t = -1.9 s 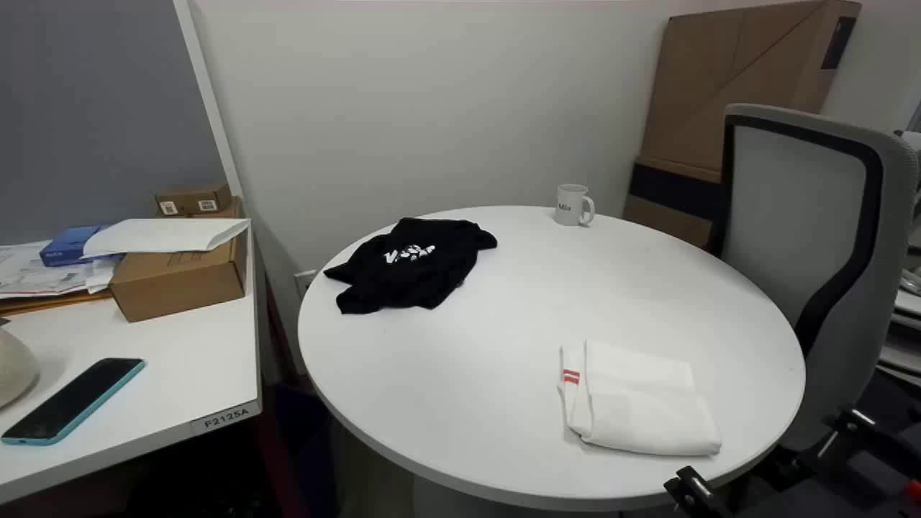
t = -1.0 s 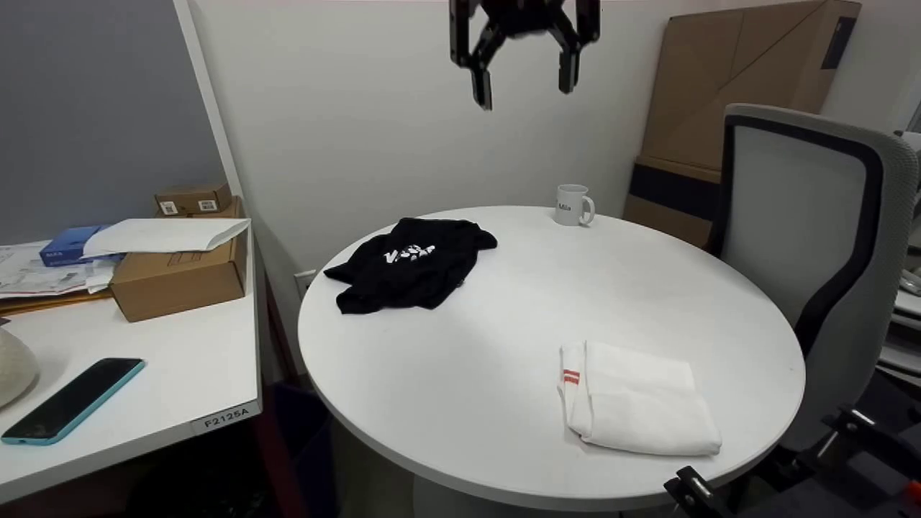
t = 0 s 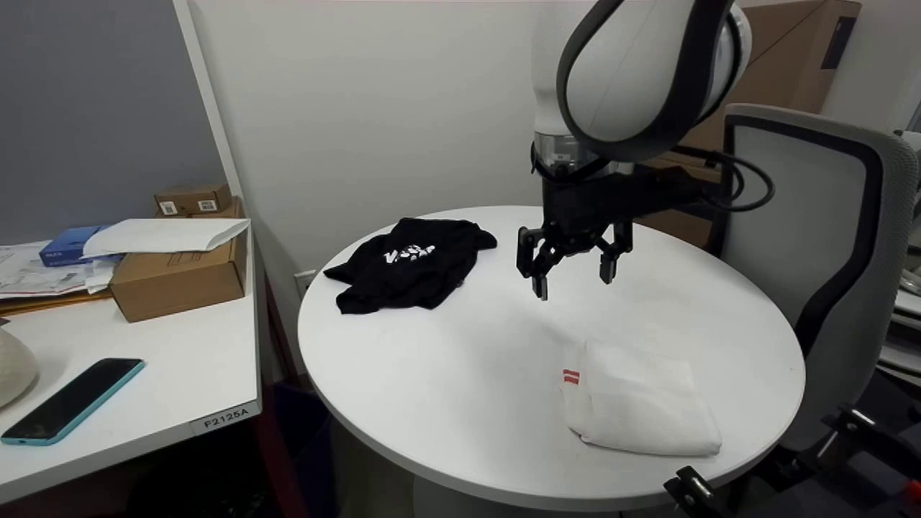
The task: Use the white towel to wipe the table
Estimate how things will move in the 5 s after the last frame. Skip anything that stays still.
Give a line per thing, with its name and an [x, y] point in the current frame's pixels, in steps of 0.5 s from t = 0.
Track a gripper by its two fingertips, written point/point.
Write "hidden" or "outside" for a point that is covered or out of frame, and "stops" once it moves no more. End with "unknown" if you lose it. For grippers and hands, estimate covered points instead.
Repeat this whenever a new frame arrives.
white towel with red stripes: [638, 399] [638, 399] [638, 399] [645, 407] [646, 410] [649, 410] [649, 410] [649, 410] [648, 409] [603, 398] [537, 347]
gripper: [602, 281]/[544, 297] [612, 334]/[553, 348] [643, 376]/[579, 384] [651, 411]/[596, 411] [641, 415]/[598, 414] [659, 408]/[592, 406] [655, 402]/[594, 400] [639, 389]/[586, 387] [620, 400]/[606, 400] [573, 393]/[570, 393] [517, 345]/[514, 346]

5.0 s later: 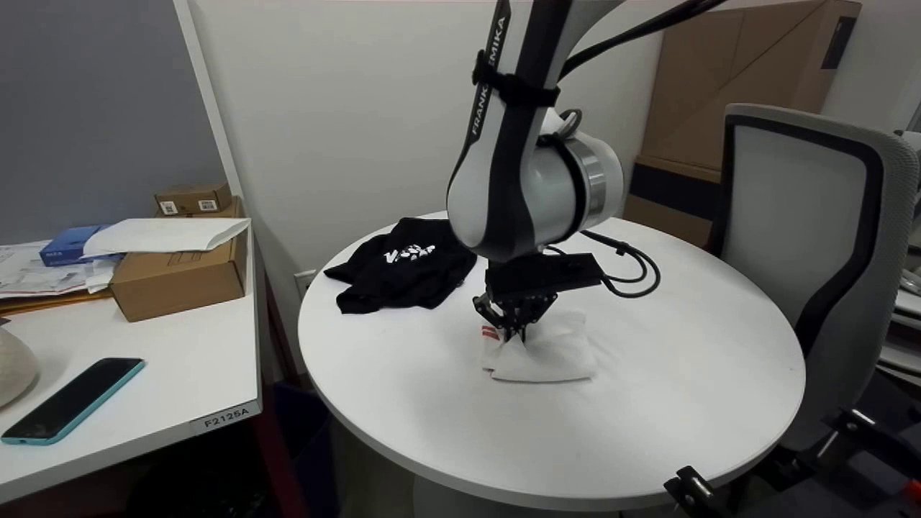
white towel with red stripes: [537, 347] [592, 334] [636, 337] [615, 366] [551, 348] [559, 304] [636, 307] [640, 354] [546, 364] [506, 325] [545, 333]
gripper: [517, 345]/[514, 346] [554, 312]/[551, 313] [626, 330]/[623, 331] [593, 369]/[590, 369] [510, 348]/[507, 348] [538, 299]/[536, 300] [617, 302]/[615, 302] [618, 349]/[615, 349] [524, 368]/[521, 368] [473, 323]/[470, 324] [569, 292]/[566, 292]

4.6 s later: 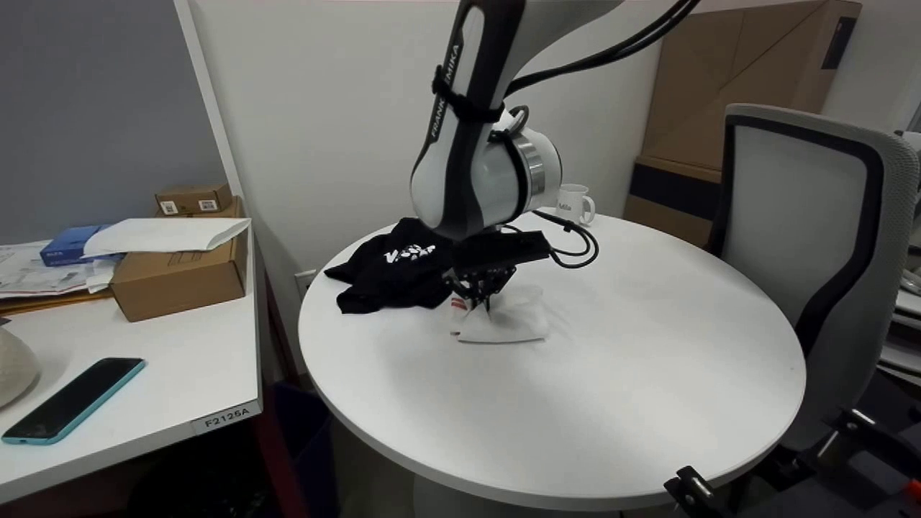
white towel with red stripes: [499, 315] [557, 337] [614, 359] [658, 381] [515, 397] [501, 336] [561, 314] [616, 320] [623, 359] [632, 384] [632, 384]
gripper: [484, 313]/[482, 313] [589, 292]/[587, 292] [666, 327]/[663, 327] [629, 377]/[626, 378] [492, 393]/[489, 394] [466, 335]/[464, 336] [562, 297]/[559, 297] [599, 312]/[596, 312] [594, 358]/[569, 358] [651, 380]/[588, 374] [643, 298]/[582, 304]

